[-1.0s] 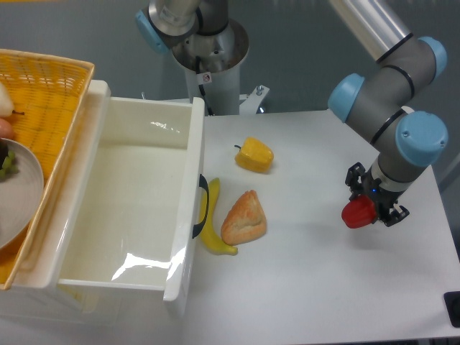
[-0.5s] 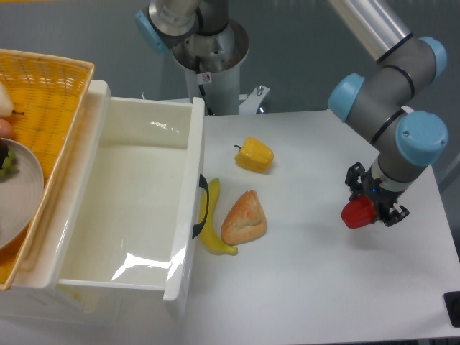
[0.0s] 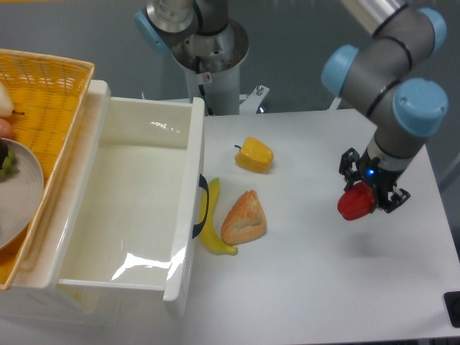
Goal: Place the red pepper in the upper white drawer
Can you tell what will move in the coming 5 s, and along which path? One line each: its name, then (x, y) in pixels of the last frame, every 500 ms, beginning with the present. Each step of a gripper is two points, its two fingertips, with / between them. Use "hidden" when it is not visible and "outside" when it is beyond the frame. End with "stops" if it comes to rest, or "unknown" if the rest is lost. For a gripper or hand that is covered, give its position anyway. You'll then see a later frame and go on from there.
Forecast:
red bell pepper: (356, 202) (336, 190) (286, 182) (233, 174) (179, 172) (151, 175) (143, 182) (139, 193) (137, 202) (138, 205) (141, 208)
gripper: (361, 202)/(355, 197) (339, 189)/(331, 185) (288, 179)/(280, 174) (241, 170)/(234, 165) (179, 176)/(173, 169) (154, 177)/(150, 170) (151, 183)/(147, 176) (146, 197)/(143, 189) (144, 206)/(140, 198) (145, 209)/(139, 194) (146, 213)/(136, 188)

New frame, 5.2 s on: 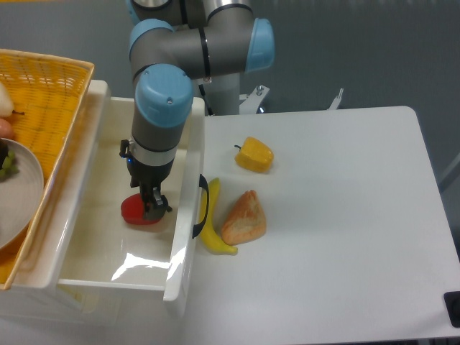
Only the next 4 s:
gripper: (147, 215)/(136, 186) (144, 217)/(133, 187) (148, 213)/(136, 183) (154, 204)/(137, 174) (185, 196)/(155, 164) (268, 186)/(222, 159) (343, 176)/(298, 158) (361, 187)/(325, 165) (383, 192)/(350, 169)

